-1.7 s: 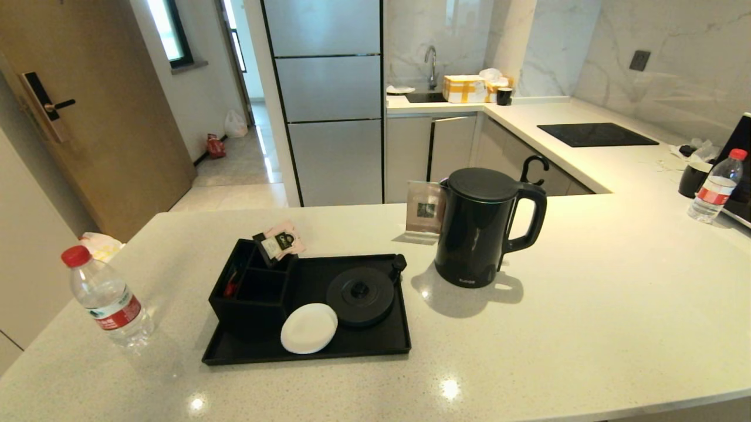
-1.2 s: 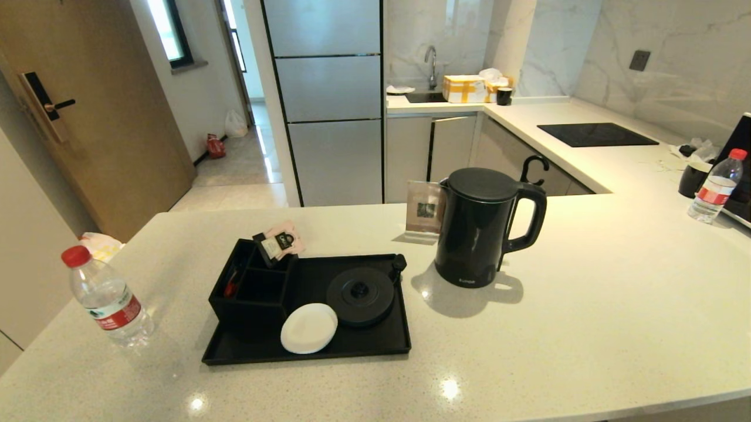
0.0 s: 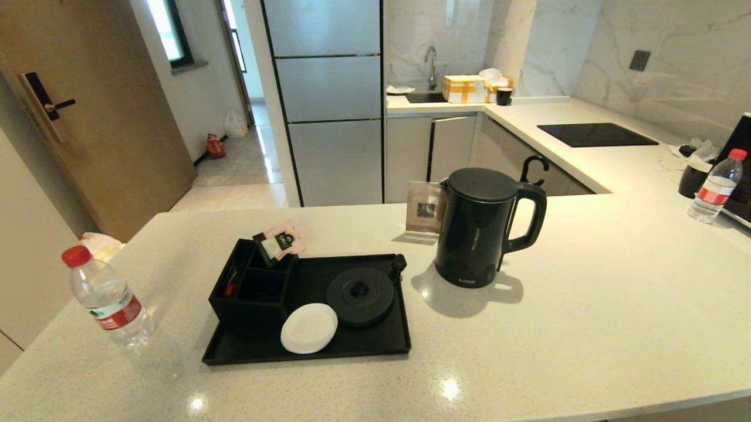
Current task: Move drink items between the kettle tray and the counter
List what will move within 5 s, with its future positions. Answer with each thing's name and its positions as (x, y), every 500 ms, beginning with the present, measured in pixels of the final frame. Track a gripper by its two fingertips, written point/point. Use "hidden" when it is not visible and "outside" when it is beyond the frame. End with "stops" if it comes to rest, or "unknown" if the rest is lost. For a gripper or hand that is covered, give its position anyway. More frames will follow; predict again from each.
robot's right gripper: outside outside outside outside (608, 231)/(609, 231) (552, 218)/(553, 218) (528, 220)/(551, 225) (531, 214)/(570, 223) (554, 202)/(604, 213) (539, 207)/(591, 216) (509, 222)/(559, 227)

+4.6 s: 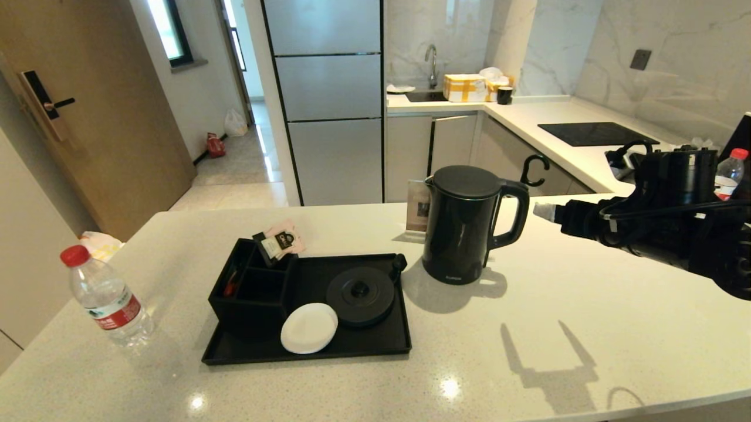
black electric kettle: (467, 223) (467, 223) (467, 223) (467, 223) (466, 222) (467, 222) (470, 222) (473, 220) (467, 205) (430, 189) (395, 206)
robot's right gripper: (533, 208)/(584, 217) (505, 225)/(554, 230) (500, 225)/(547, 229) (497, 215)/(543, 221) (491, 209)/(535, 215) (491, 210)/(535, 216) (502, 211)/(523, 214) (508, 211)/(518, 212) (512, 195)/(522, 196) (471, 170)/(482, 172) (422, 199)/(433, 199)

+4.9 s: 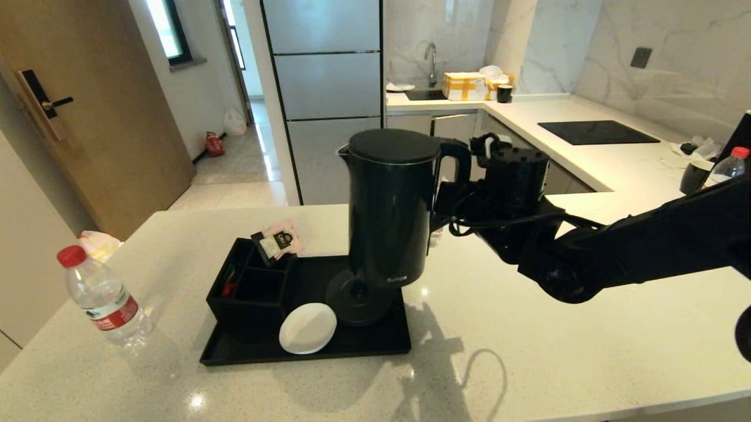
black electric kettle: (398, 204) (387, 213) (377, 222) (368, 230) (370, 229) (367, 242) (365, 243) (360, 248) stops
robot's right gripper: (438, 182)/(451, 183) (403, 223)/(415, 222) (398, 227)/(410, 226) (414, 203)/(426, 204) (417, 204)/(428, 204) (415, 212)/(426, 212) (412, 215)/(424, 215) (409, 220)/(420, 220) (405, 228)/(416, 227) stops

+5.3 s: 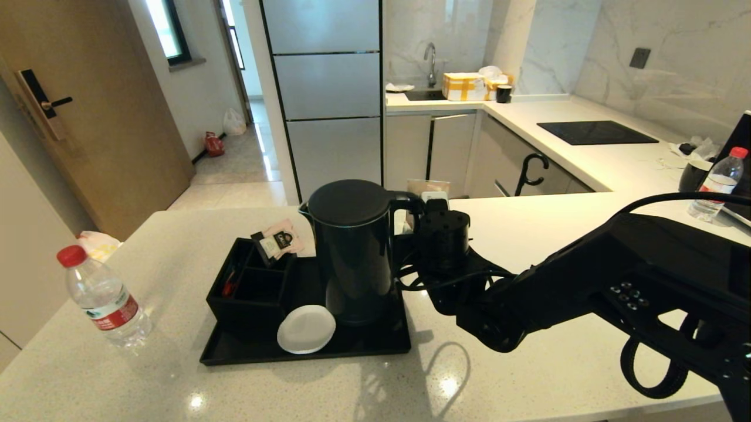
robot's right gripper: (406, 230)/(417, 229) (399, 232)/(430, 230) (400, 232)/(444, 229) (403, 241)/(454, 235) (402, 231)/(457, 224) (460, 201)/(496, 198) (734, 164)/(736, 164) outside outside outside outside

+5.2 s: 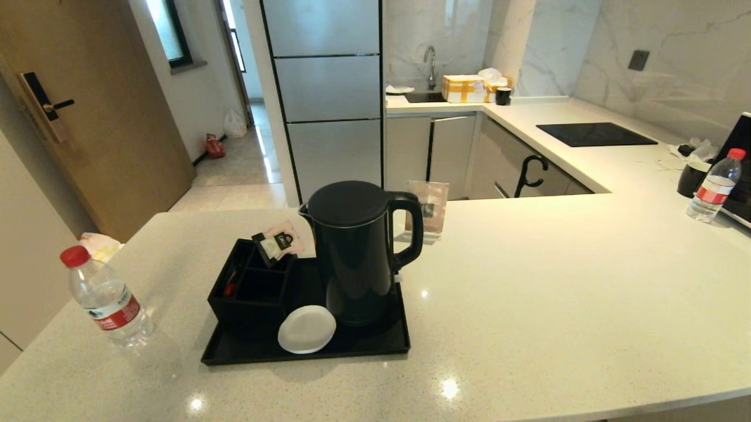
robot's left gripper: outside outside outside (67, 315)/(70, 314) (73, 337)/(81, 335) (48, 356)/(106, 337) (56, 332)/(128, 308) (69, 312)/(142, 288) (57, 305)/(133, 281) (52, 297)/(126, 272) (72, 291)/(110, 278)

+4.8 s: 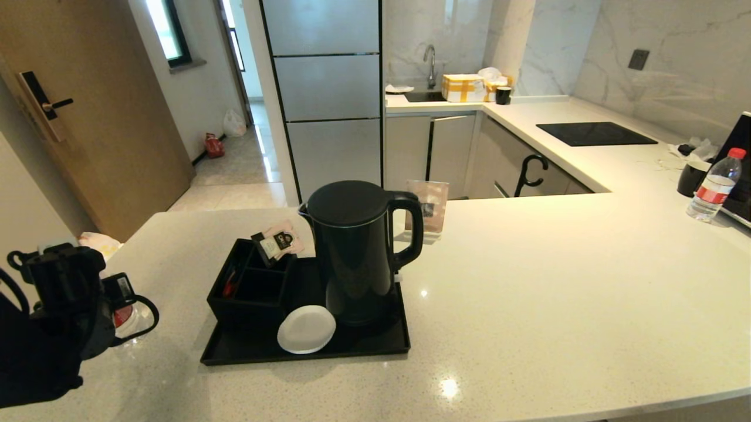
water bottle with red cap: (100, 294) (94, 294) (132, 302) (173, 310) (224, 328) (247, 299) (265, 289) (281, 289) (289, 288) stops
robot's left gripper: (68, 291)/(113, 277) (68, 286)/(107, 274) (84, 269)/(124, 260) (139, 267)/(178, 264) (220, 292)/(250, 301) (229, 277)/(259, 284) (259, 255)/(288, 259) (275, 260)/(303, 265) (276, 261)/(304, 266) stops

